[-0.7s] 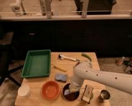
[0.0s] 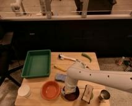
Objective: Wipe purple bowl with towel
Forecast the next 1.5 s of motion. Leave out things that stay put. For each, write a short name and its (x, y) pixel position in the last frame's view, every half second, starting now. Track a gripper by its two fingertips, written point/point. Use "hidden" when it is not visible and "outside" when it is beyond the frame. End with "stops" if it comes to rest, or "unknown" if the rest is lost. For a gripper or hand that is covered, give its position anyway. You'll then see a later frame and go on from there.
light blue towel: (66, 92) (71, 94) (71, 92) (70, 92)
robot's right gripper: (66, 92)/(66, 91) (71, 94)/(71, 93) (71, 91)/(71, 90) (68, 92)/(67, 91)

